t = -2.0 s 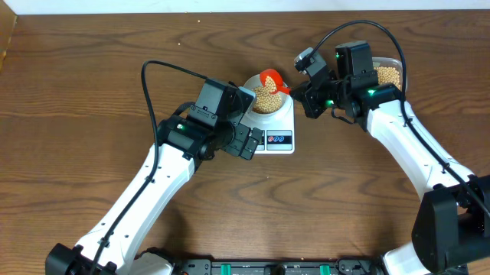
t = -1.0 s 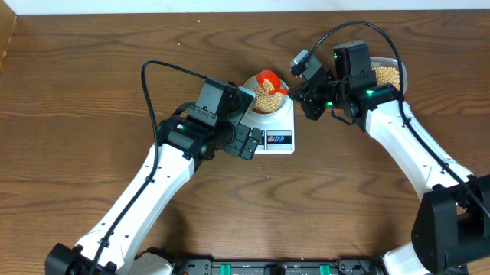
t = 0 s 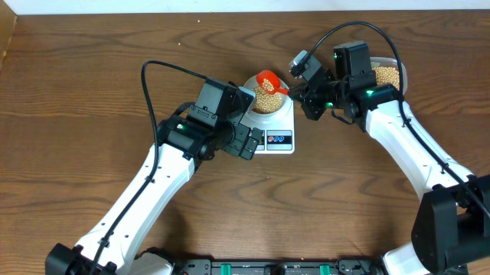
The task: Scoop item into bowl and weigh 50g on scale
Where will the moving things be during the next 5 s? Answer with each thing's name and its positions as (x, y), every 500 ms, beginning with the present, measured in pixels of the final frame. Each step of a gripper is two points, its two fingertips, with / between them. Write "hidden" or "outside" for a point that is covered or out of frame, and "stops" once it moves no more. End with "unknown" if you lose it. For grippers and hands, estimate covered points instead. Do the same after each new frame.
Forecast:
red plastic scoop: (271, 82) (270, 83) (270, 84) (269, 84) (269, 83) (269, 83) (275, 70) (298, 54) (373, 56) (370, 75) (372, 75)
robot's right gripper: (290, 93)/(290, 93) (290, 93)/(290, 93) (290, 94)/(290, 94) (290, 94)/(290, 94) (290, 94)/(290, 94) (290, 94)/(290, 94) (290, 91)/(290, 91) (325, 59)/(325, 59) (381, 73)/(381, 73) (374, 88)/(374, 88) (380, 86)/(380, 86)

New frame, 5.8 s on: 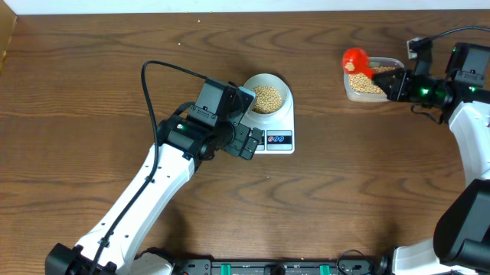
red plastic scoop: (358, 63) (321, 72) (285, 80) (275, 79) (275, 77) (273, 78) stops
robot's right gripper: (373, 77)/(373, 77) (344, 80)/(344, 80) (304, 91)/(304, 91) (295, 90)/(295, 90) (297, 88)/(297, 88) (293, 90)/(293, 90) stops

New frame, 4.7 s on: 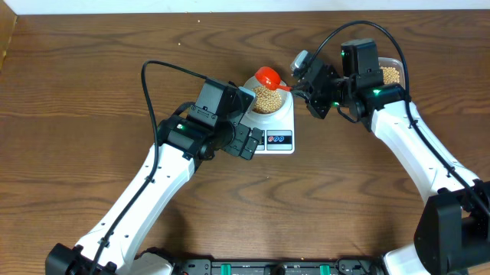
red plastic scoop: (270, 79) (270, 79) (269, 79) (268, 75) (285, 58) (346, 47) (375, 57) (376, 71) (370, 76) (375, 75) (383, 72)
robot's right gripper: (292, 90)/(292, 90) (292, 90)/(292, 90) (292, 90)/(292, 90) (292, 89)/(292, 89) (296, 77)/(296, 77) (363, 66)/(363, 66) (387, 74)/(387, 74) (385, 84)/(385, 84) (377, 89)/(377, 89) (377, 87)/(377, 87) (396, 84)/(396, 84)

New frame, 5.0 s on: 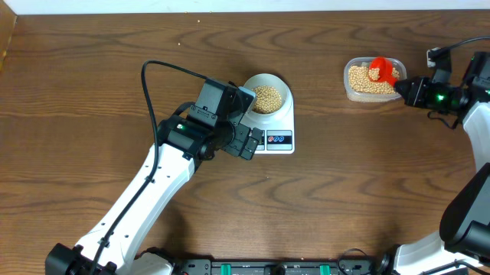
red plastic scoop: (383, 72) (366, 60) (319, 59) (298, 63) (280, 69) (274, 78) (272, 81) stops
robot's right gripper: (396, 84)/(396, 84) (383, 76)/(383, 76) (338, 73)/(338, 73) (308, 76)/(308, 76) (302, 81)/(302, 81) (295, 88)/(295, 88) (291, 93)/(291, 93) stops

